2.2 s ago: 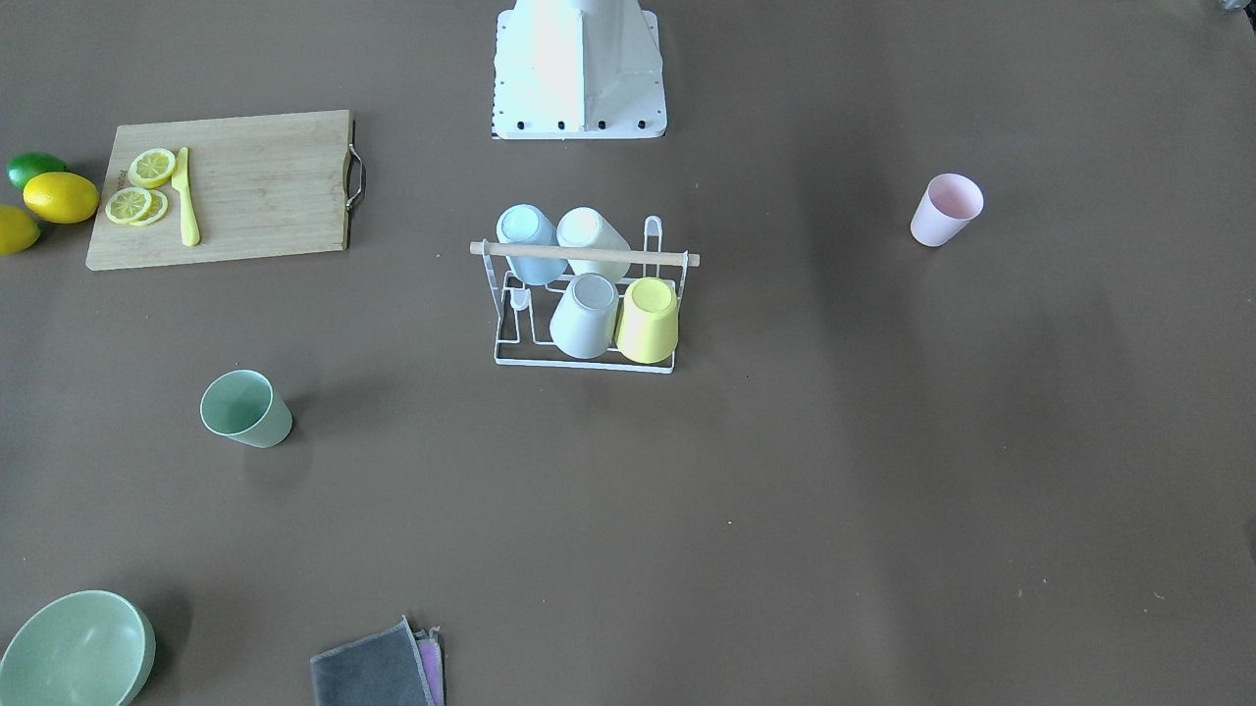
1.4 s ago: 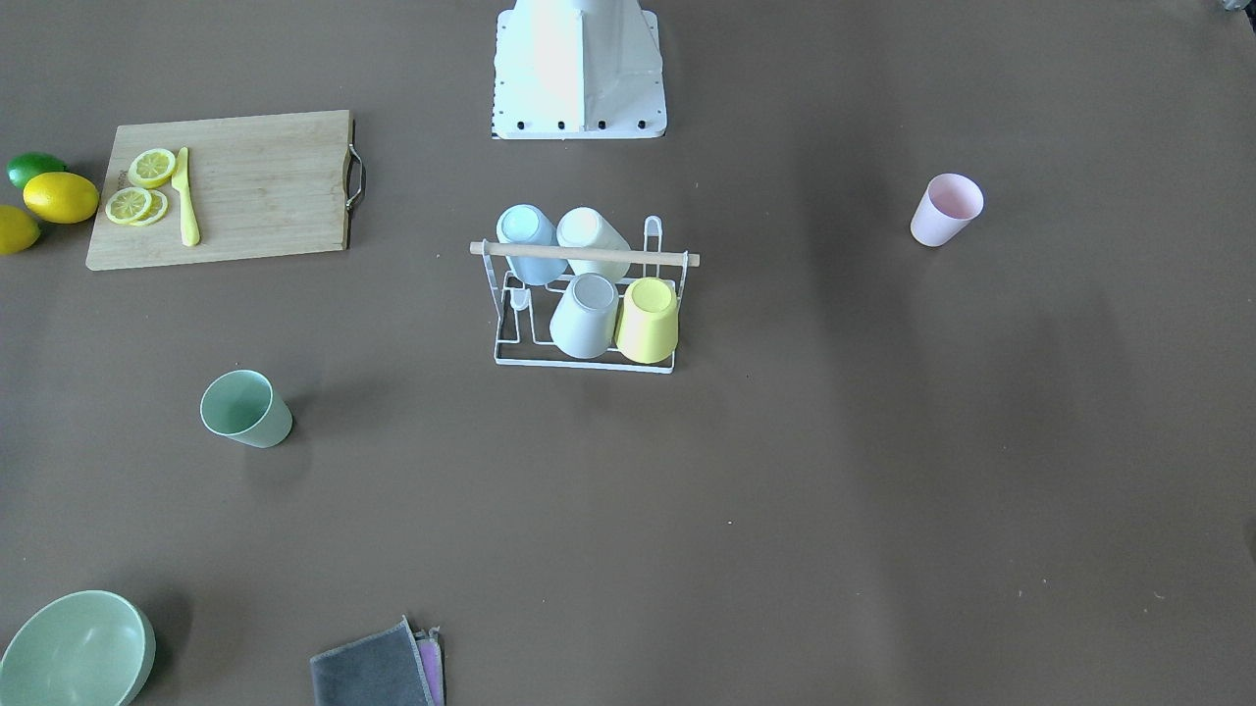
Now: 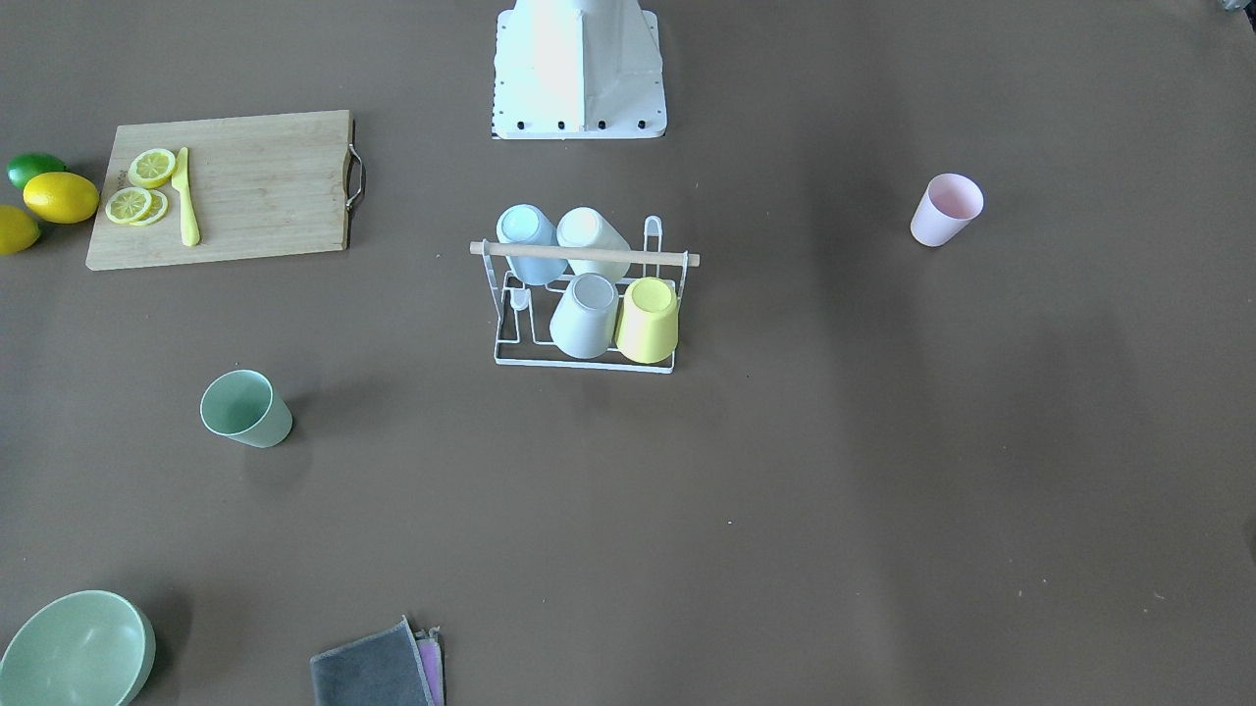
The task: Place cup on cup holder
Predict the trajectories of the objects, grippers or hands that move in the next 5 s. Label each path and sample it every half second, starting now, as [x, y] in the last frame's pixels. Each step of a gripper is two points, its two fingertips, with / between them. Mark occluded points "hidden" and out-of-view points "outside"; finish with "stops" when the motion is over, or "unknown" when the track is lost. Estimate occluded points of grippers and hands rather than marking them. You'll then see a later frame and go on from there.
robot's left gripper: outside outside outside outside/[1226, 244] [1188, 273]/[1103, 271] [1087, 268]/[1010, 249] [1020, 236]/[951, 210] [976, 219]/[915, 188] stops
robot's right gripper: outside outside outside outside outside outside outside [87, 318]/outside [191, 395]/[99, 424] [241, 486]/[149, 512] [281, 487]/[197, 514]

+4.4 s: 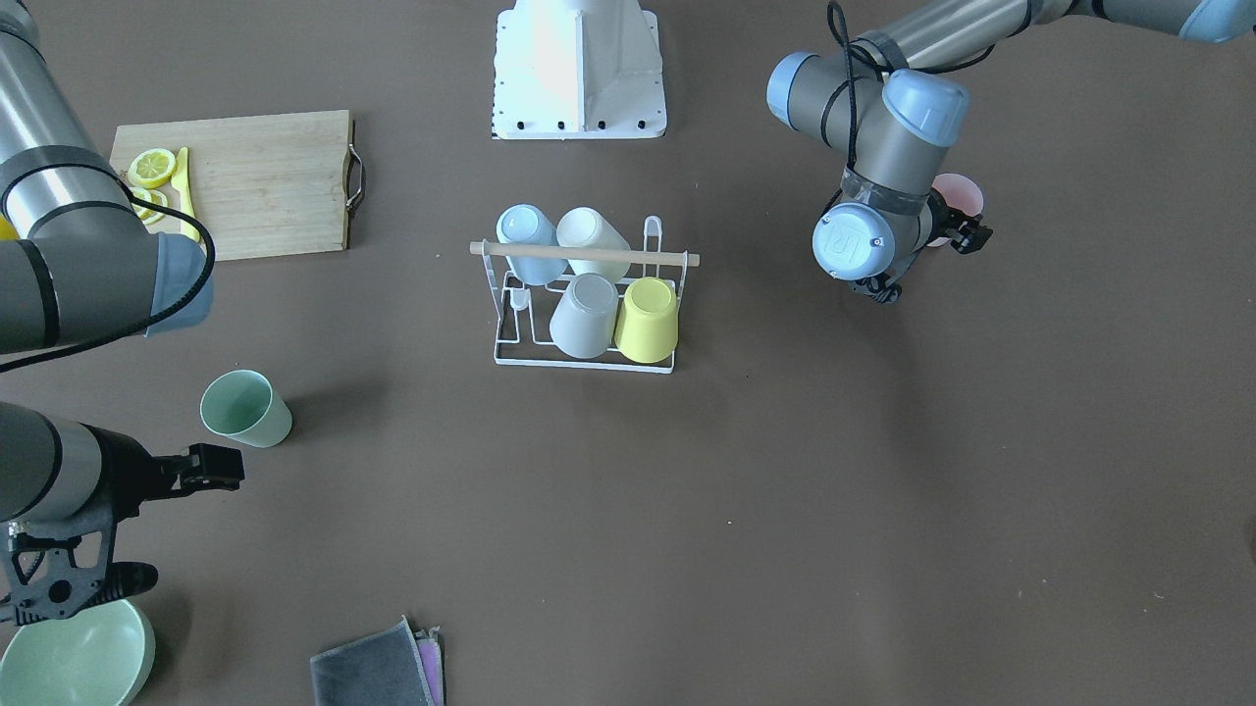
pink cup: [946, 210] [946, 210] [946, 210] [947, 210] [948, 210] [946, 208] [948, 205] [952, 202] [952, 197] [946, 189] [908, 189]
robot's left gripper: [974, 219]/[918, 184] [974, 223]/[920, 187] [969, 231]/[917, 195] [963, 234]/[912, 197] [969, 238]/[922, 197] [957, 230]/[916, 187] [970, 229]/[931, 183] [973, 221]/[938, 181] [978, 204]/[948, 172] [976, 175]/[938, 153] [929, 186]/[886, 170]
robot's right gripper: [232, 477]/[139, 503] [274, 488]/[189, 514] [287, 483]/[206, 508] [301, 475]/[222, 496] [299, 447]/[222, 473] [290, 437]/[217, 472] [291, 429]/[221, 465] [289, 421]/[219, 456] [296, 415]/[226, 449] [298, 410]/[227, 442] [292, 406]/[221, 438]

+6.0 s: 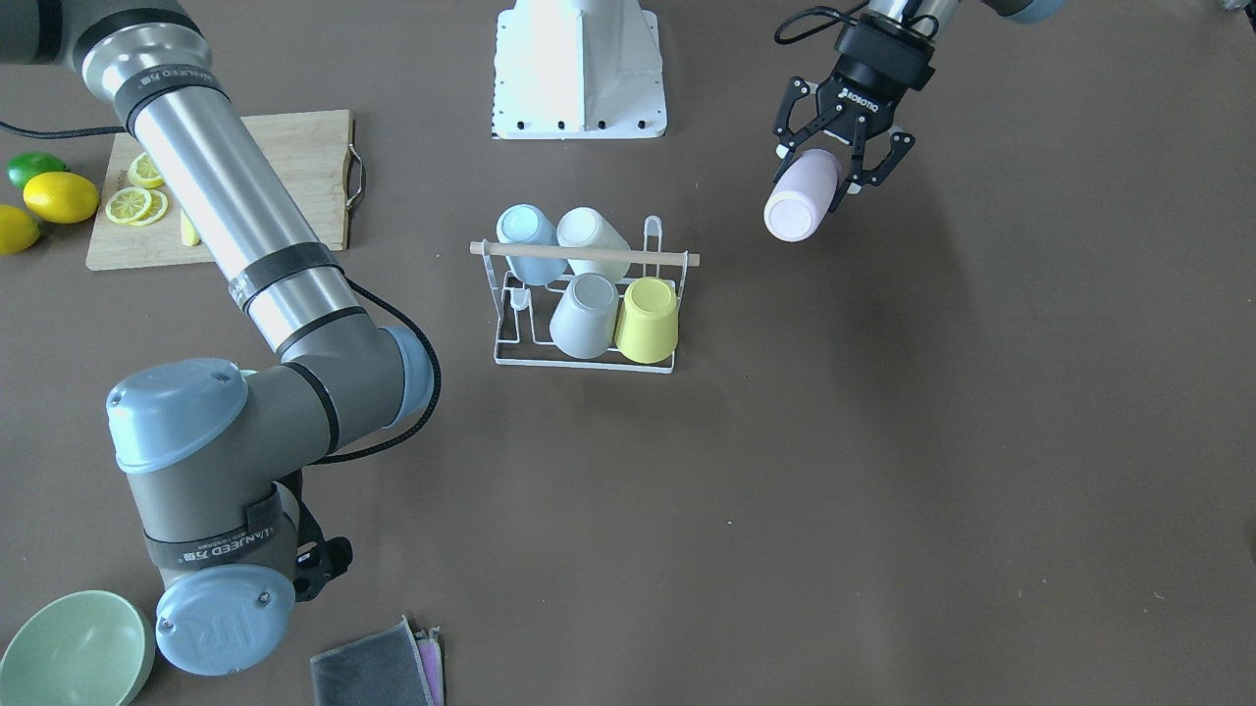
pink cup: [803, 196] [736, 191] [705, 180] [677, 170] [667, 175] [665, 187] [662, 199] [662, 210] [663, 221] [659, 235] [659, 245]
green cup: hidden [265, 429] [283, 447] [302, 467] [338, 454] [381, 427] [423, 400] [464, 364] [503, 327] [519, 317] [534, 307]
robot's left gripper: [829, 210]/[780, 185] [761, 209]/[709, 184] [711, 181]/[660, 159] [695, 177]/[644, 157] [705, 185]/[652, 169] [696, 198]/[643, 183] [689, 213]/[636, 198] [686, 223]/[634, 208] [690, 231]/[638, 218] [691, 233]/[638, 219] [706, 229]/[631, 210]
robot's right gripper: [298, 416]/[241, 443] [307, 423]/[247, 457] [325, 439]/[266, 478] [336, 451]/[279, 498] [406, 435]/[357, 488] [457, 401]/[412, 458] [472, 371]/[432, 429] [507, 338]/[469, 395] [532, 305]/[500, 361] [544, 286]/[514, 343] [561, 285]/[533, 340]

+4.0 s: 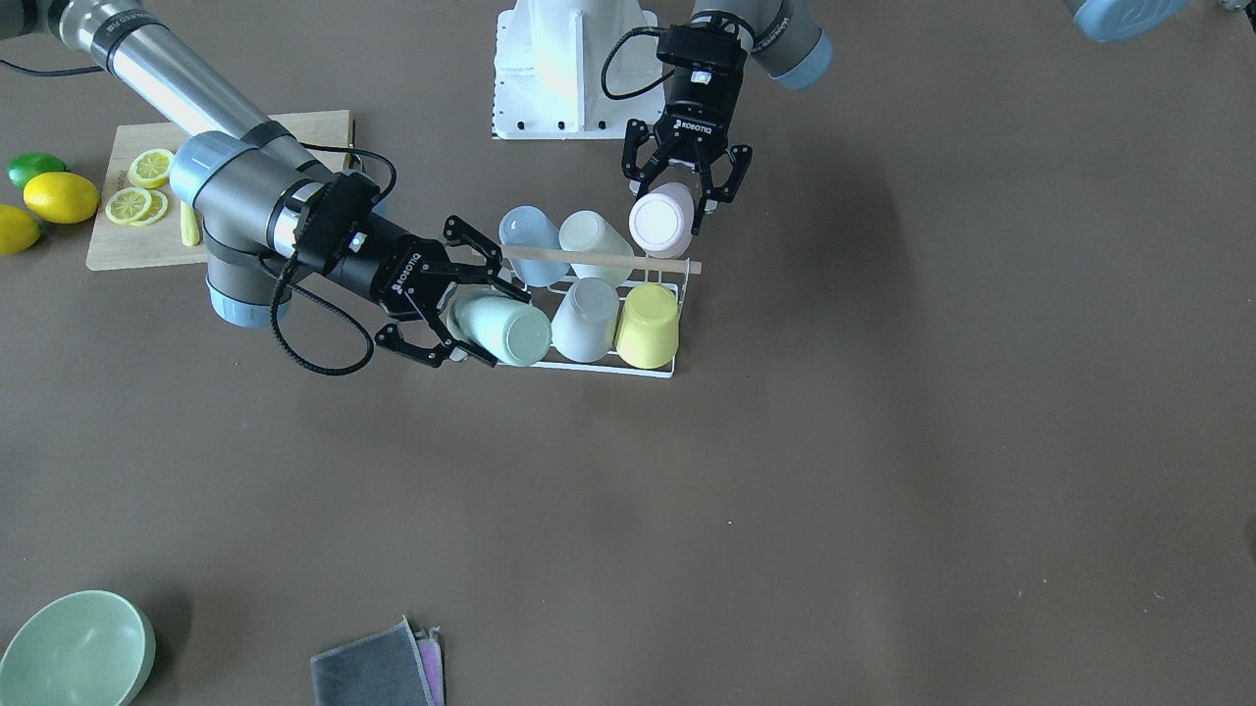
pink cup: [663, 220] [659, 234] stops
green cup: [502, 328] [518, 317] [533, 307] [531, 302] [526, 296] [522, 302] [518, 315] stops
robot's left gripper: [690, 231]/[637, 217] [691, 233]/[638, 219] [705, 229]/[630, 210] [724, 230]/[646, 210] [845, 275]/[758, 253] [1051, 335]/[957, 318] outside/[1175, 299] outside outside outside outside
robot's right gripper: [531, 308]/[499, 364] [543, 286]/[513, 343] [560, 285]/[532, 341] [562, 277]/[536, 331] [549, 271]/[525, 325] [550, 260]/[518, 328] [540, 263]/[502, 339] [549, 292]/[493, 372] [510, 338]/[432, 413] [357, 418]/[268, 468] [208, 393]/[107, 409]

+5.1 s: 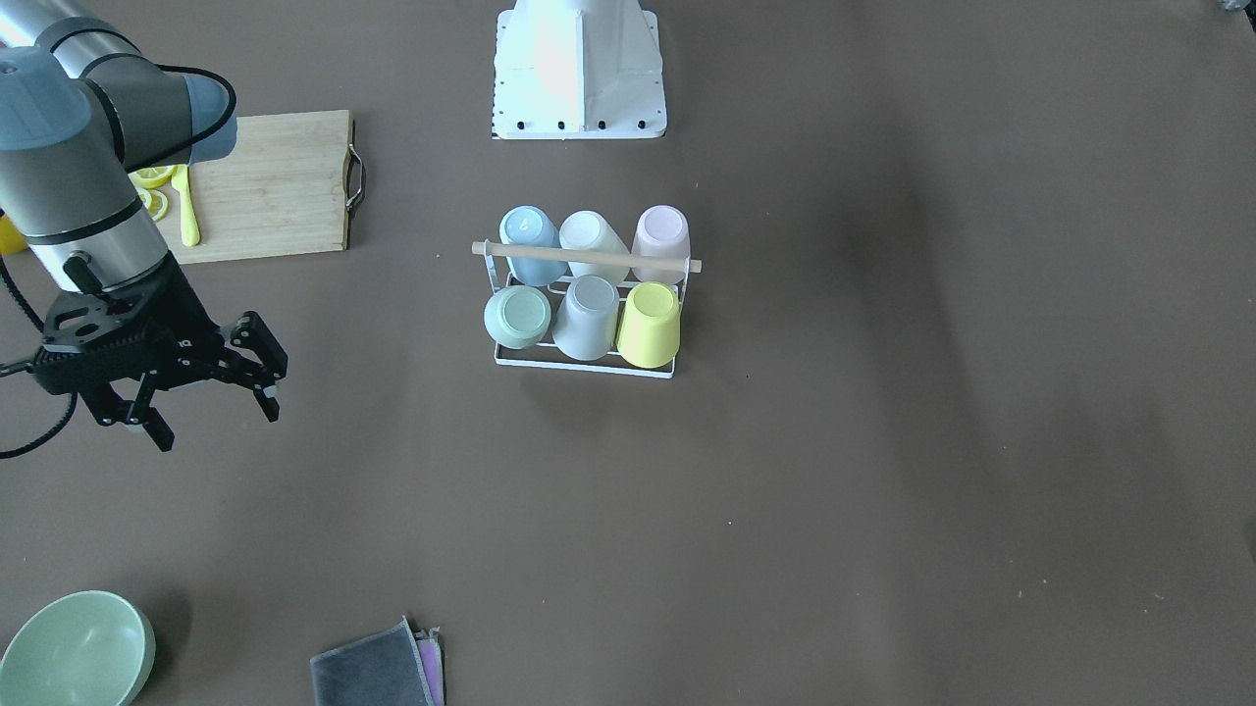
robot's right gripper: [183, 382]/[82, 395] outside outside outside outside outside stops

